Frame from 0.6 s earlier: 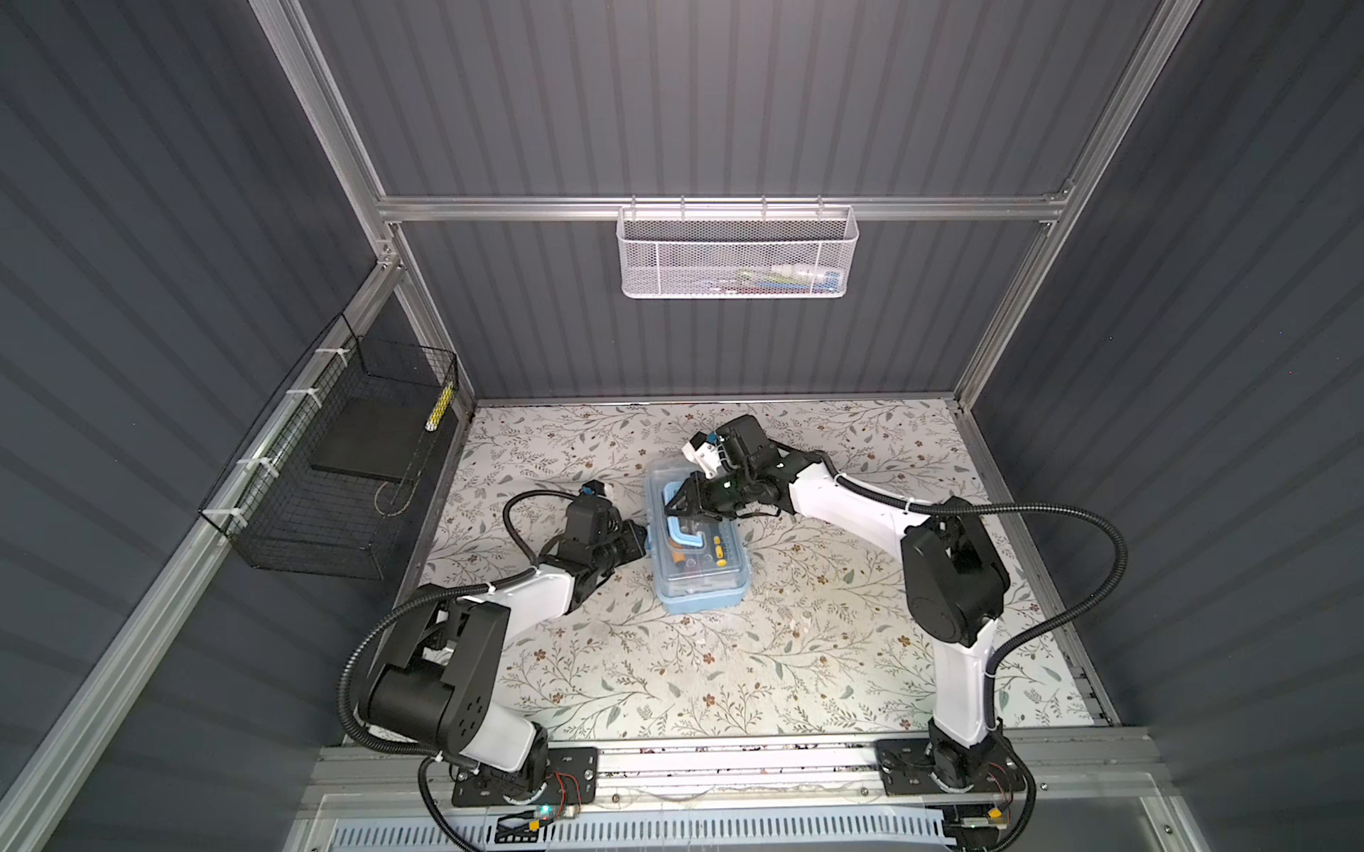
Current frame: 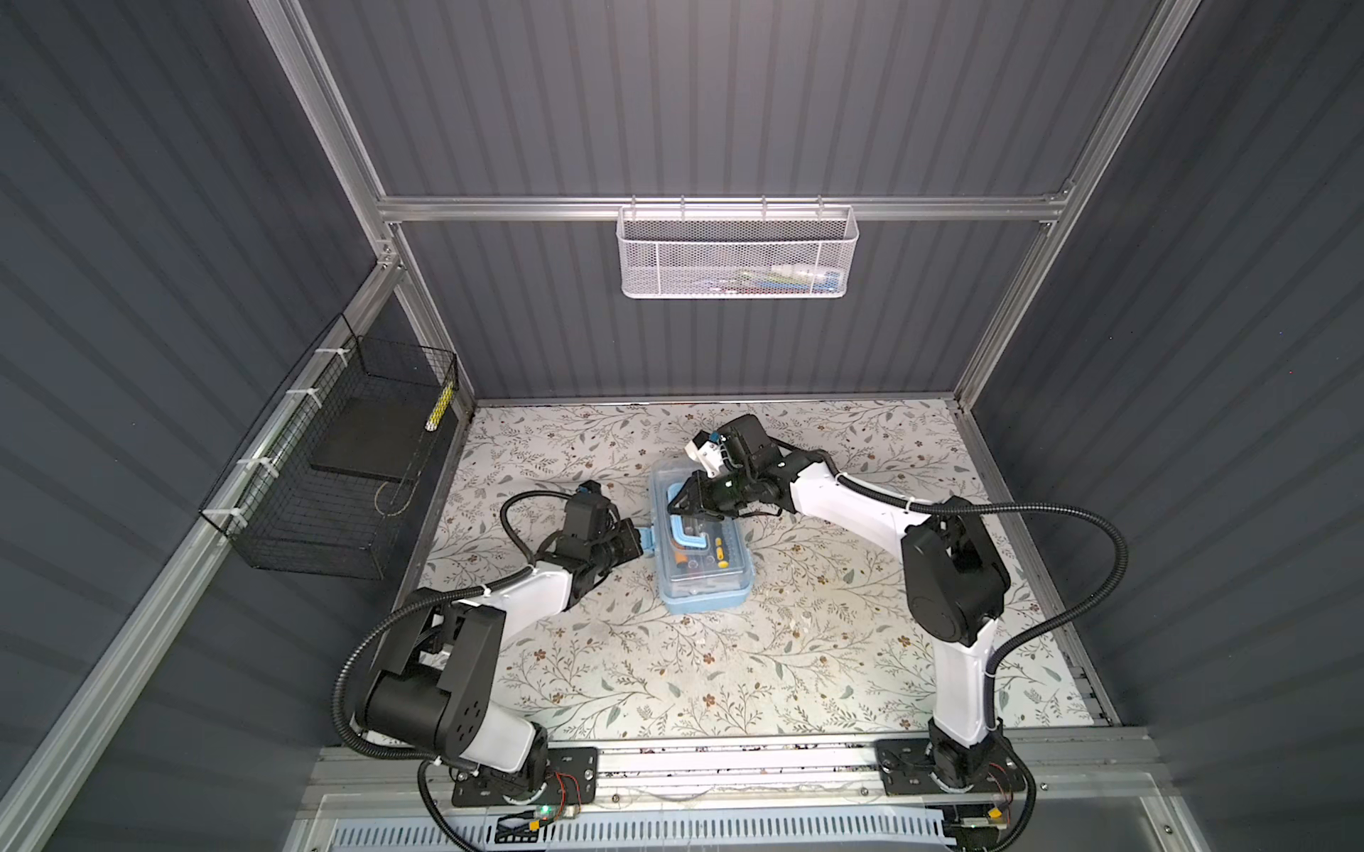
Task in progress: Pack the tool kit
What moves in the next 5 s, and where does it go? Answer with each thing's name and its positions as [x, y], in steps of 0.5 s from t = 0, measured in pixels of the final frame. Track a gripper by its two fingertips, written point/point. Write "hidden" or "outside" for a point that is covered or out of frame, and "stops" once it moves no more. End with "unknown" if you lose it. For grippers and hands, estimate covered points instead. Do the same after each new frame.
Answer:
robot's left gripper: [636, 536]/[639, 534] [637, 529]/[642, 527] [646, 518]/[655, 514] [652, 512]/[659, 509] [651, 519]/[657, 516] [647, 532]/[656, 528] [649, 533]/[655, 530] [649, 533]/[657, 528] [649, 538]/[656, 533] [651, 536]/[657, 530] [614, 509]/[647, 492]

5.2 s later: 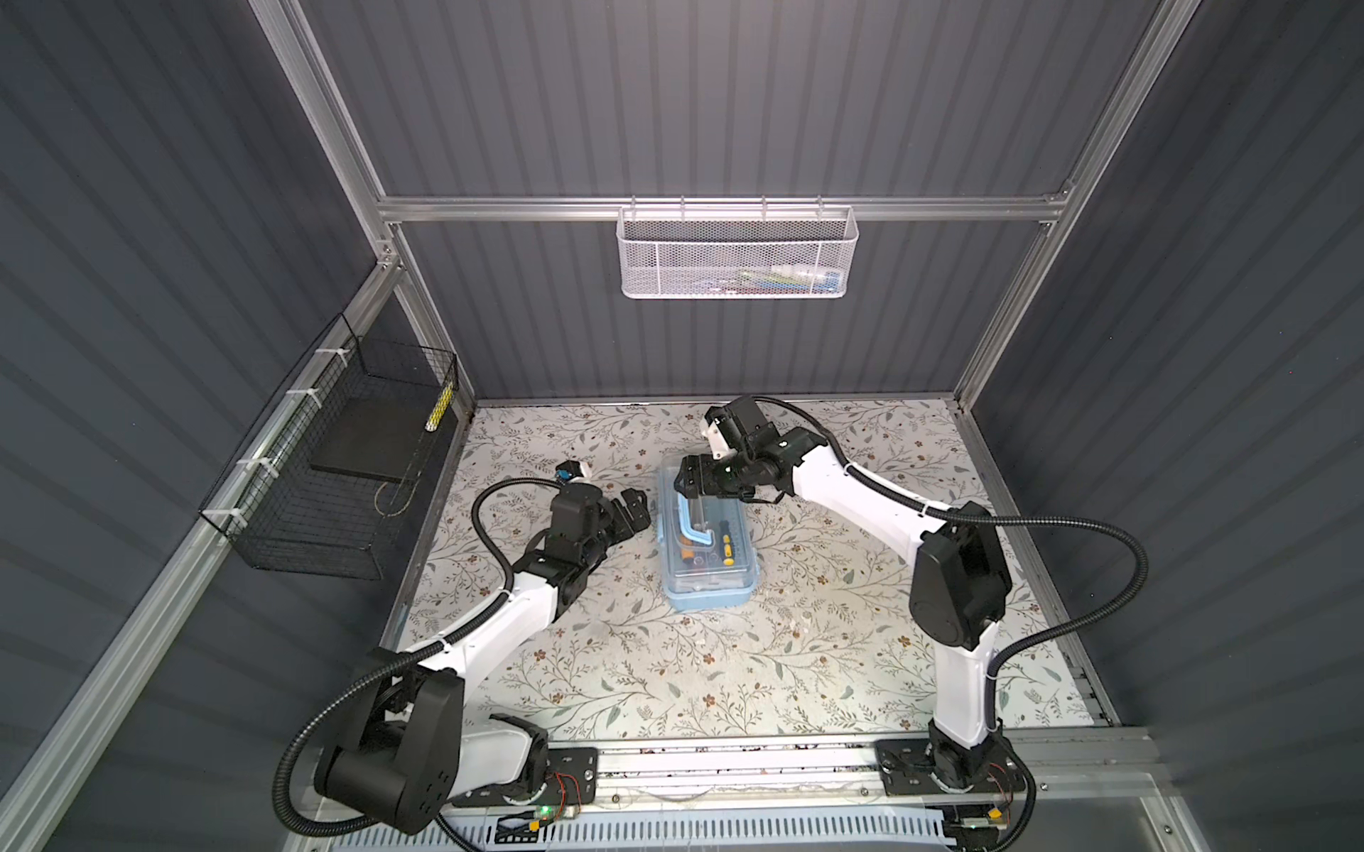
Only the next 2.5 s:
robot's left gripper: [601, 515]/[644, 496] [556, 513]/[607, 498] [496, 544]/[548, 529] [509, 532]/[559, 520] stops
robot's right gripper: [677, 484]/[713, 484] [758, 489]/[803, 490] [813, 512]/[865, 507] [892, 510]/[948, 518] [898, 501]/[950, 509] [892, 499]/[944, 504]

